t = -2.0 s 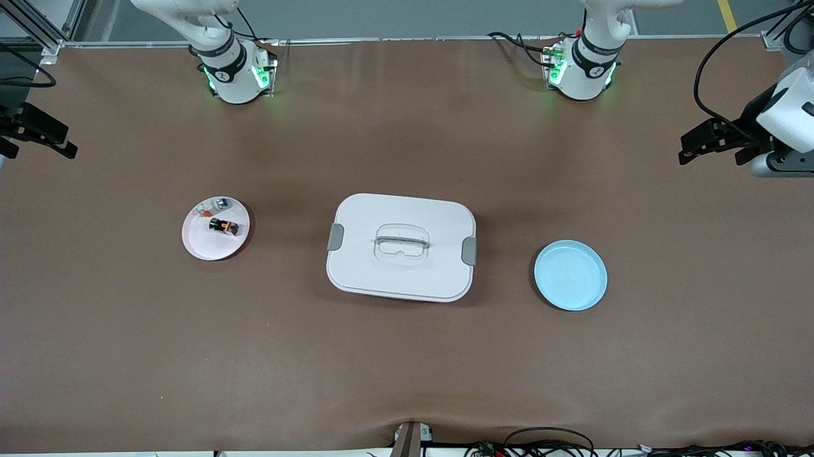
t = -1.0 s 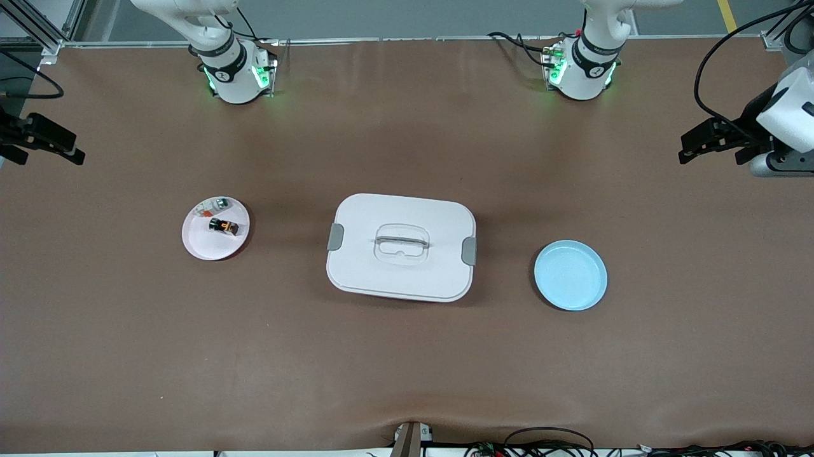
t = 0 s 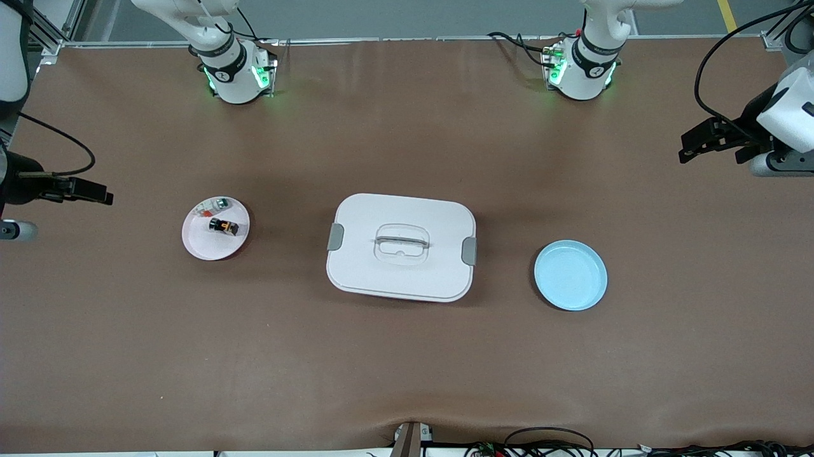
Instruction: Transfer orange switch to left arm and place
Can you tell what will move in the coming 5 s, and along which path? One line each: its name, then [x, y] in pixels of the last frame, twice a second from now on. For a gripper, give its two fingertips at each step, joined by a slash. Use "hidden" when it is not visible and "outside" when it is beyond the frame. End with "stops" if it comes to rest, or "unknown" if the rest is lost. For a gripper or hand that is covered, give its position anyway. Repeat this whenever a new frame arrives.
robot's right gripper: [64, 197]/[110, 199] [75, 213]/[119, 215] [109, 225]/[148, 228] [159, 225]/[196, 230] [174, 219]/[208, 225] [181, 218]/[214, 226] [190, 213]/[221, 224] [200, 218]/[229, 230] [214, 218]/[243, 228] [207, 218]/[238, 228] [207, 218]/[237, 228]

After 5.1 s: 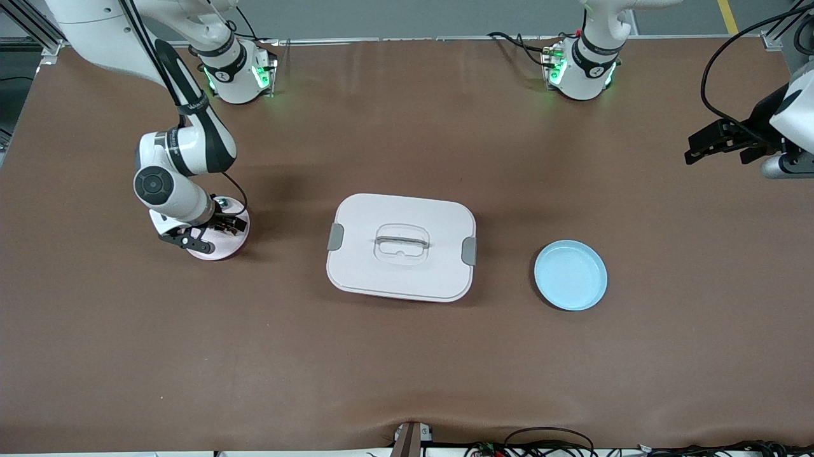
orange and black switch: [224, 227] [224, 227] [224, 227] [224, 227] [221, 225] [223, 226] [244, 225] [276, 220] [306, 218] [334, 216] [361, 203]
robot's left gripper: [689, 160]/[739, 160] [687, 160]/[736, 160] [687, 160]/[736, 160] [691, 160]/[740, 159] [685, 159]/[732, 160] [665, 173]/[694, 176] [552, 201]/[580, 209] [485, 176]/[512, 188] [422, 154]/[449, 170] [387, 154]/[415, 164] [382, 168]/[409, 175]
robot's right gripper: [206, 218]/[237, 228] [205, 219]/[235, 228] [205, 219]/[236, 228] [209, 220]/[232, 226] [197, 217]/[221, 225] [206, 212]/[230, 223] [235, 205]/[256, 221] [269, 198]/[284, 222] [306, 198]/[317, 226] [338, 194]/[347, 225] [363, 178]/[372, 210]

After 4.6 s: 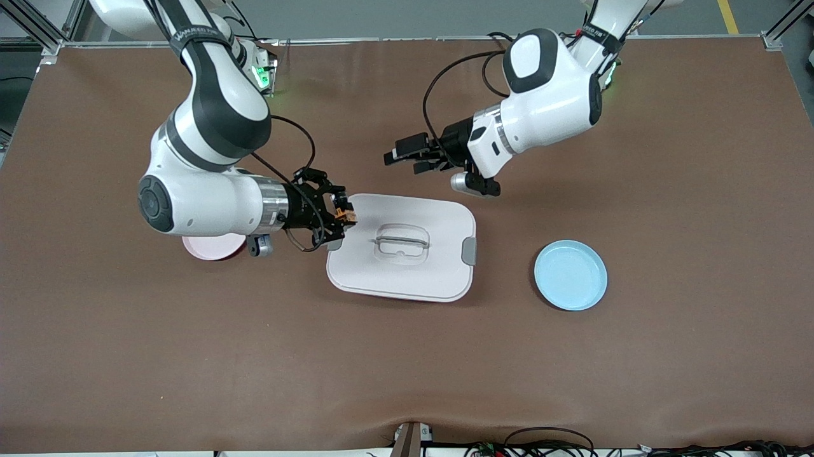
orange and black switch: [342, 216] [368, 198] [386, 187] [391, 185] [393, 189] [398, 187] [405, 183] [412, 179] [458, 178] [543, 180] [614, 185]
robot's left gripper: [386, 160]/[413, 168] [378, 169]/[405, 176] [376, 177]/[402, 183] [374, 178]/[398, 184] [376, 183]/[391, 187] [379, 185]/[391, 188] [379, 185]/[391, 188] [388, 178]/[400, 181] [436, 170]/[450, 175] [530, 169]/[546, 173] [595, 183]/[614, 180]
robot's right gripper: [343, 192]/[352, 222] [370, 173]/[379, 205] [385, 163]/[394, 195] [389, 160]/[398, 193] [392, 164]/[400, 197] [395, 166]/[403, 199] [388, 169]/[397, 213] [337, 183]/[353, 225] [251, 182]/[284, 207] [170, 183]/[210, 194] [99, 176]/[143, 179]

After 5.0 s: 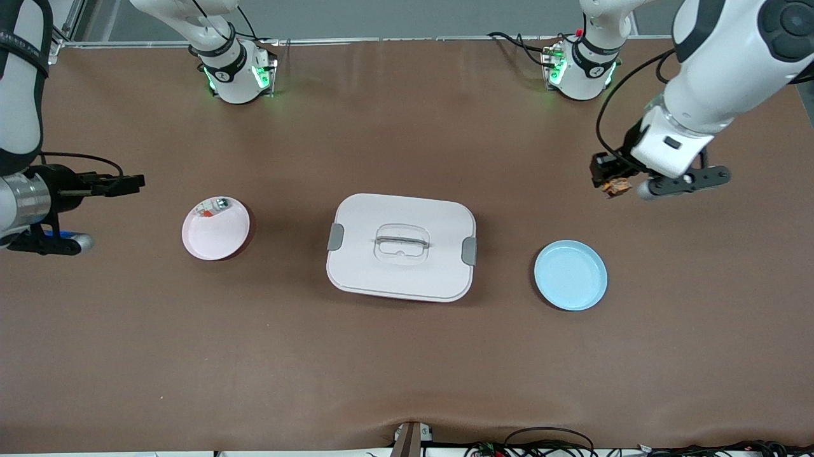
orange and black switch: [614, 185] [638, 194] [631, 210] [608, 228] [593, 243] [582, 257] [581, 268] [576, 273] stops
robot's left gripper: [596, 183]/[614, 180] [648, 202]/[657, 188] [628, 227]/[629, 211] [609, 238]/[609, 223] [596, 253]/[596, 239] [582, 264]/[581, 250] [585, 278]/[583, 264] [573, 281]/[573, 267] [572, 278]/[572, 265] [572, 278]/[573, 263] [578, 289]/[579, 259]
robot's right gripper: [99, 176]/[142, 179] [75, 167]/[123, 170] [68, 166]/[117, 170] [60, 175]/[111, 178] [50, 185]/[102, 189] [30, 204]/[85, 207] [29, 192]/[84, 195] [21, 182]/[75, 188] [23, 170]/[77, 176] [32, 163]/[83, 171] [32, 157]/[81, 164]

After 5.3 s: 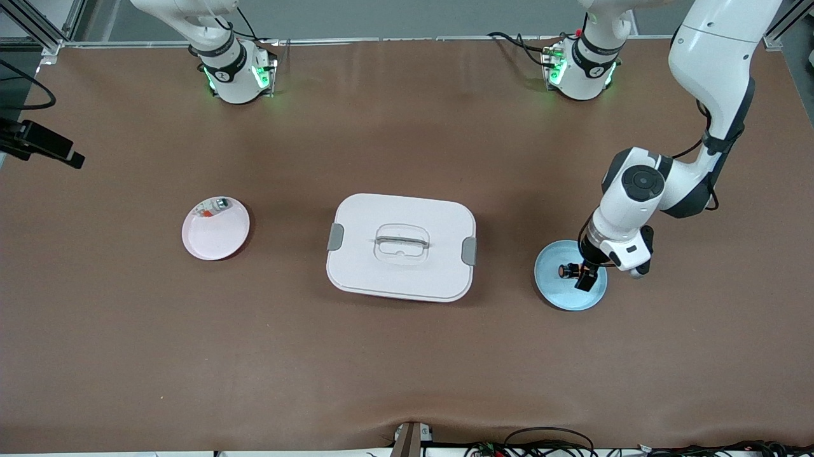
robot's left gripper: [579, 287]/[585, 257] [577, 275]/[602, 256] [579, 269]/[610, 259] [586, 255]/[619, 249] [617, 240]/[654, 237] [636, 229]/[677, 226] [657, 218]/[701, 214] [671, 205]/[718, 201] [667, 187]/[717, 185] [694, 171]/[747, 168] [696, 170]/[750, 166]
robot's right gripper: [32, 156]/[81, 163] [25, 156]/[76, 161] [24, 160]/[76, 165] [22, 166]/[75, 167] stops

